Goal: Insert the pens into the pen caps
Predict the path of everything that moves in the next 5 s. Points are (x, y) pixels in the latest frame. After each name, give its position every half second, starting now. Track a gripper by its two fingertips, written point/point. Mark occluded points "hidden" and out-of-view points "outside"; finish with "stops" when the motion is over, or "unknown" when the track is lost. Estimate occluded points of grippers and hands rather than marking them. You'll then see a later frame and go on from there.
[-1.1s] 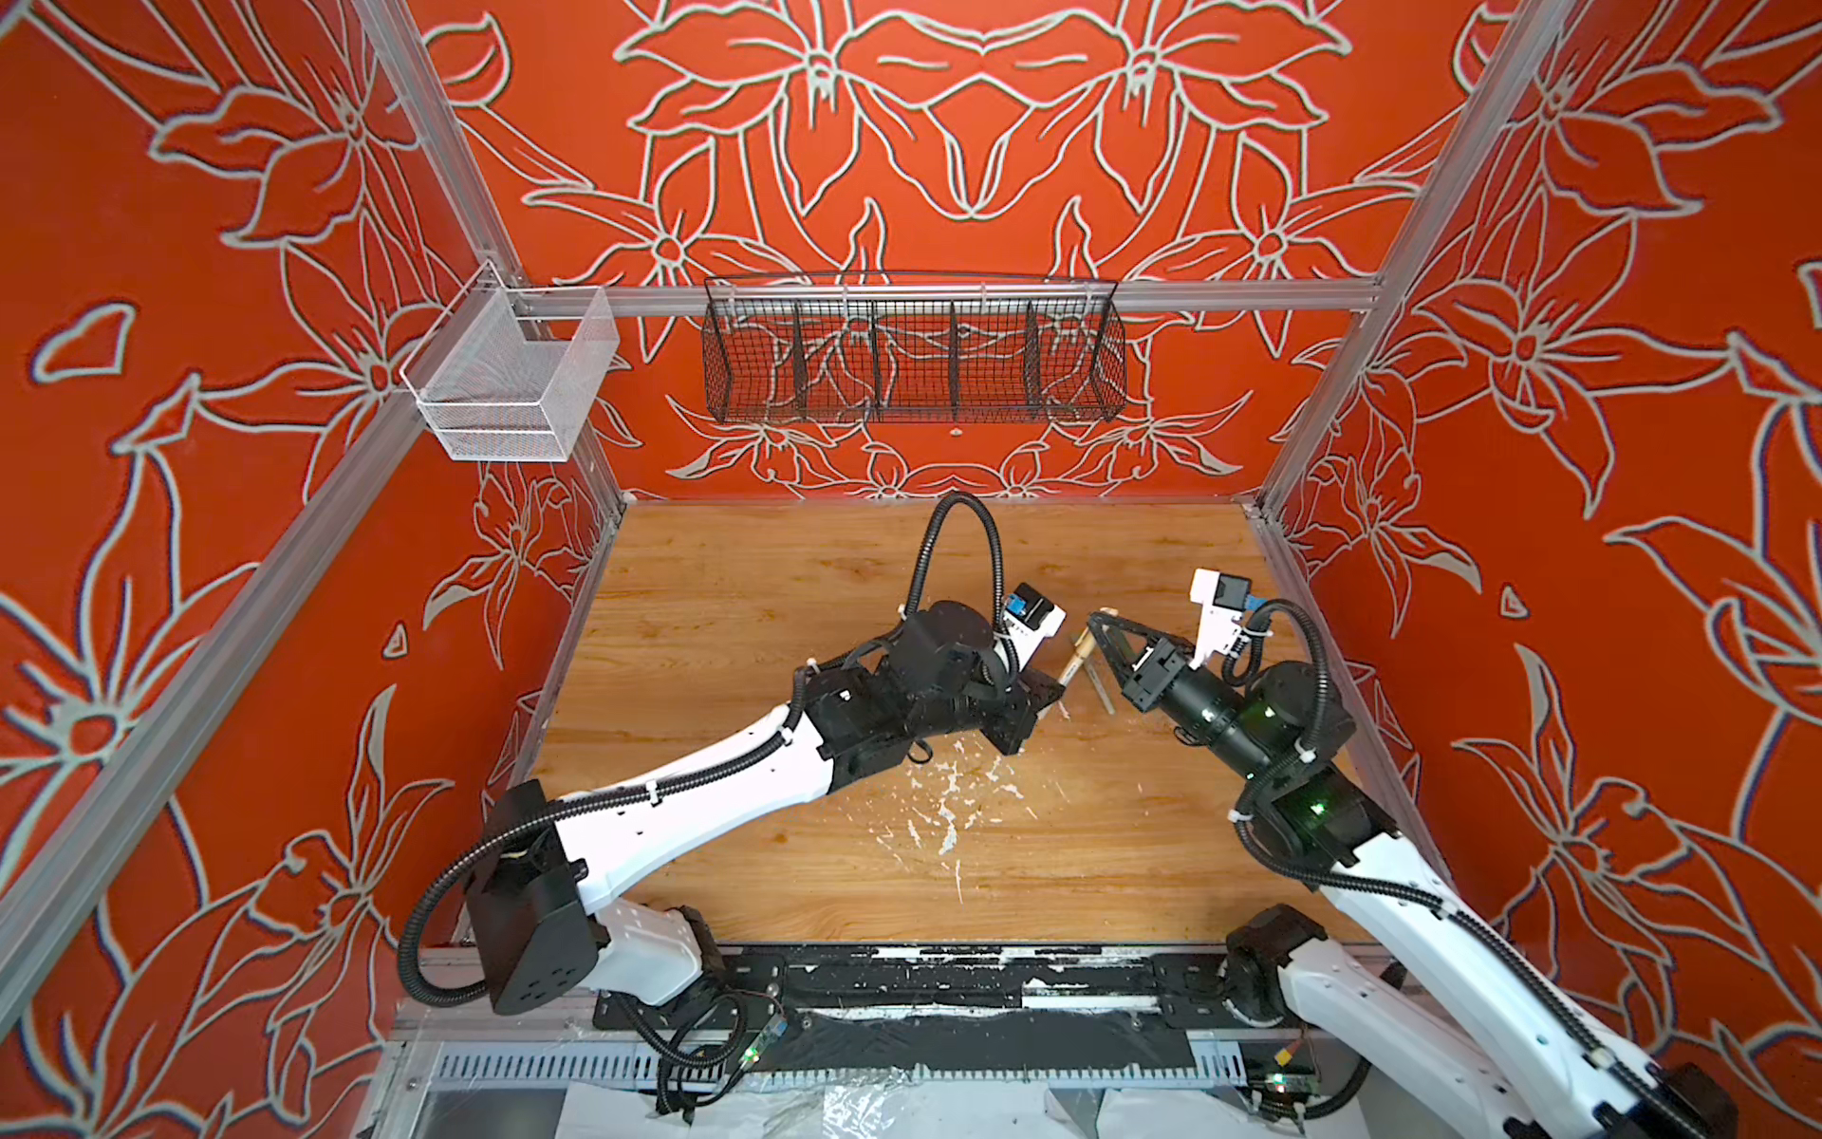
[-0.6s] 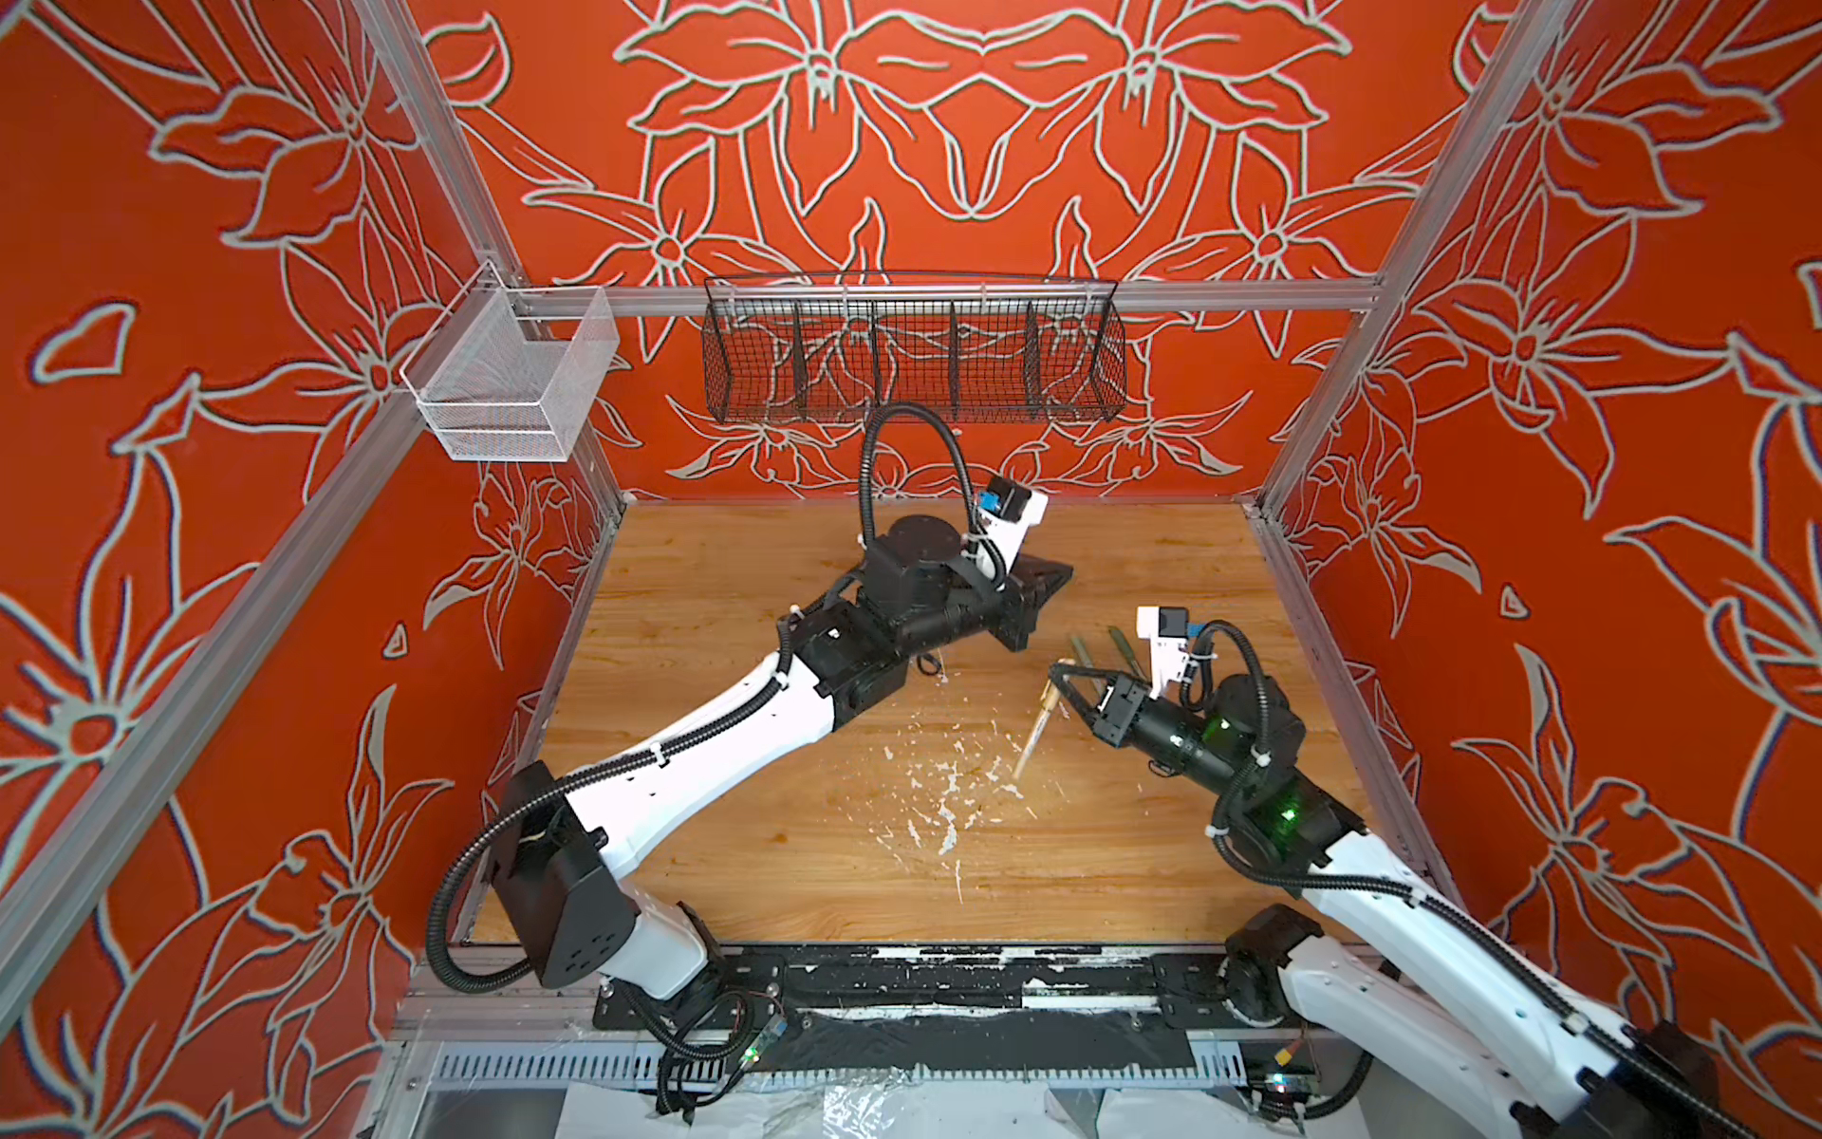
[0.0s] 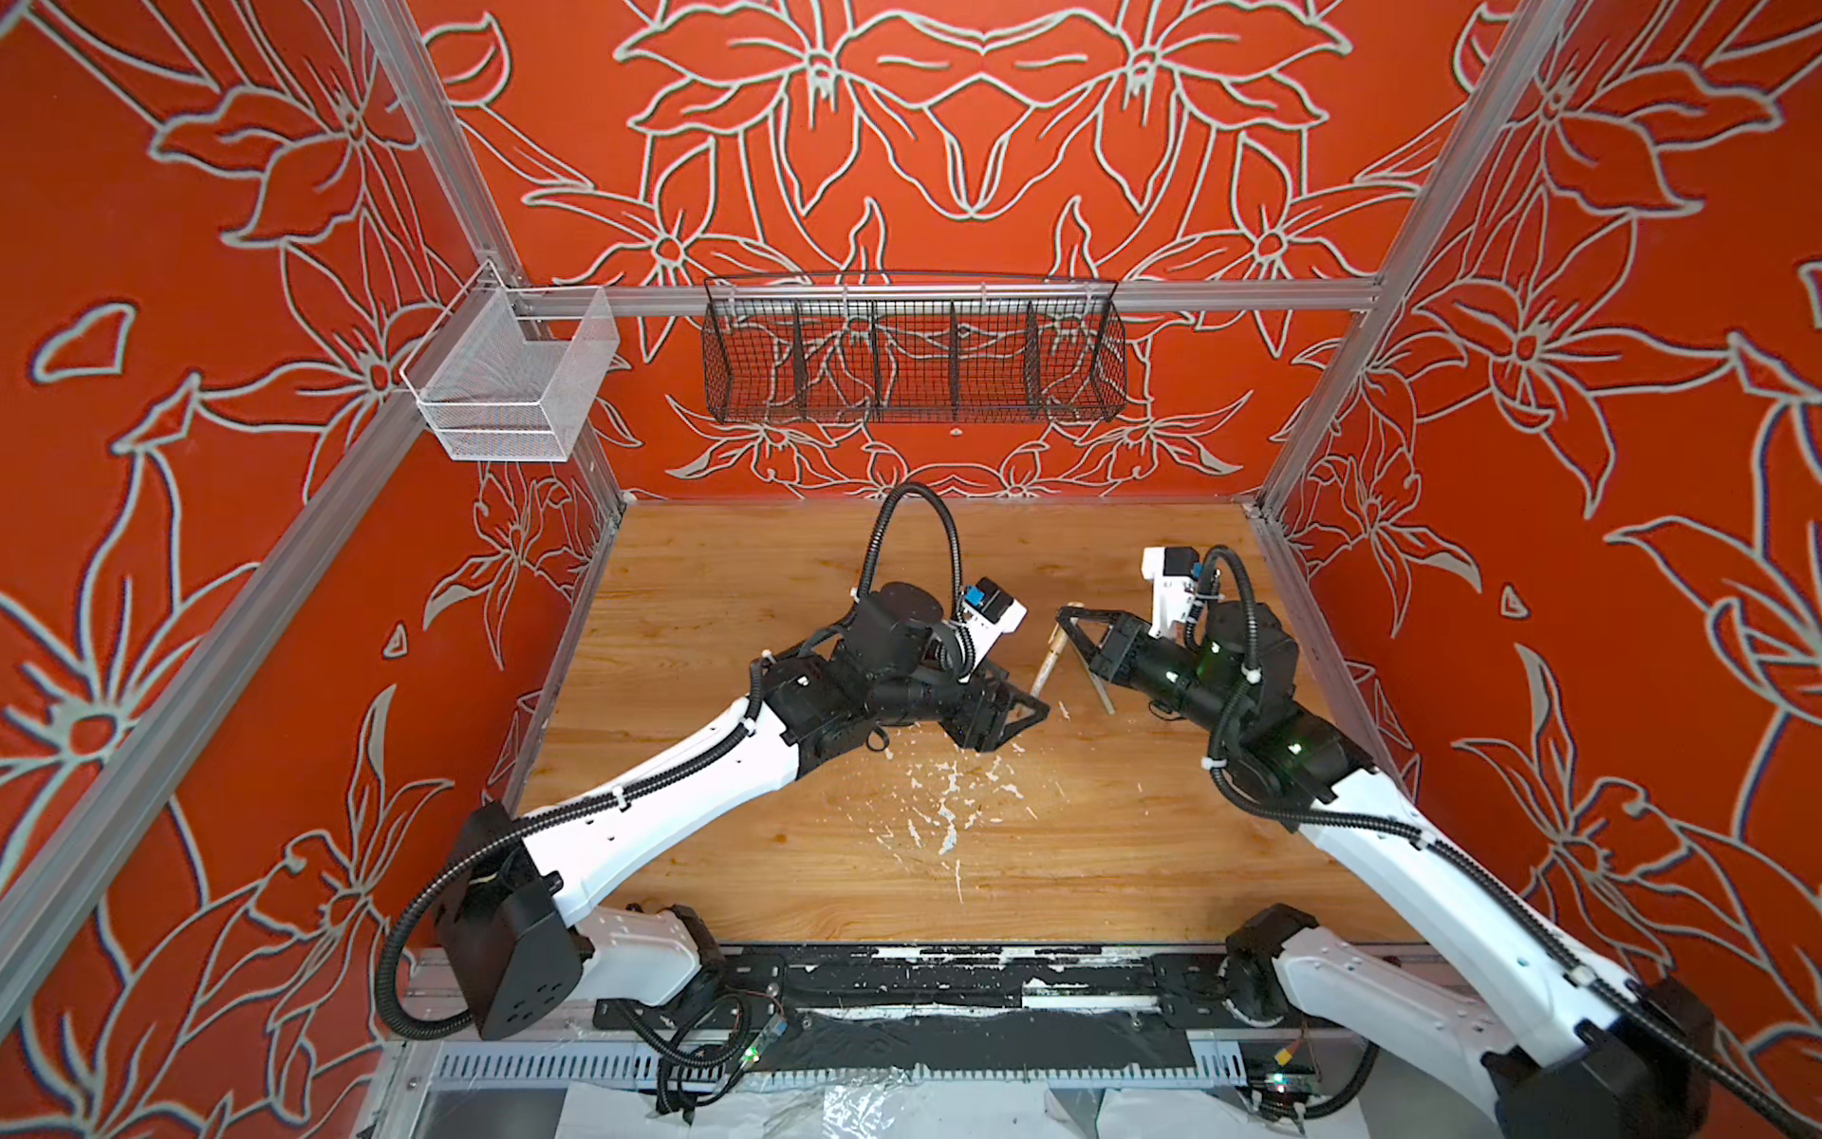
tan capped pen: (1045, 666) (1039, 672) (1039, 672) (1048, 663) (1065, 658) (1063, 667) (1057, 679) (1044, 696) (1027, 720) stops
robot's left gripper: (1010, 677)/(1045, 710) (1002, 699)/(1036, 729) (1023, 707)/(1039, 720) (1038, 695)/(1040, 696) (1051, 684)/(1054, 686) (1056, 684)/(1059, 686) (1062, 681)/(1065, 682) (985, 616)/(1037, 632) (803, 695)/(874, 701) (706, 715)/(781, 703) (676, 698)/(751, 683)
robot's right gripper: (1060, 614)/(1064, 615) (1048, 622)/(1052, 623) (1047, 623)/(1051, 625) (1055, 616)/(1059, 617) (1072, 614)/(1075, 614) (1074, 616)/(1078, 617) (1072, 618)/(1076, 620) (1055, 619)/(1060, 620) (1013, 688)/(1019, 688) (999, 679)/(1007, 678) (1017, 649)/(1049, 645)

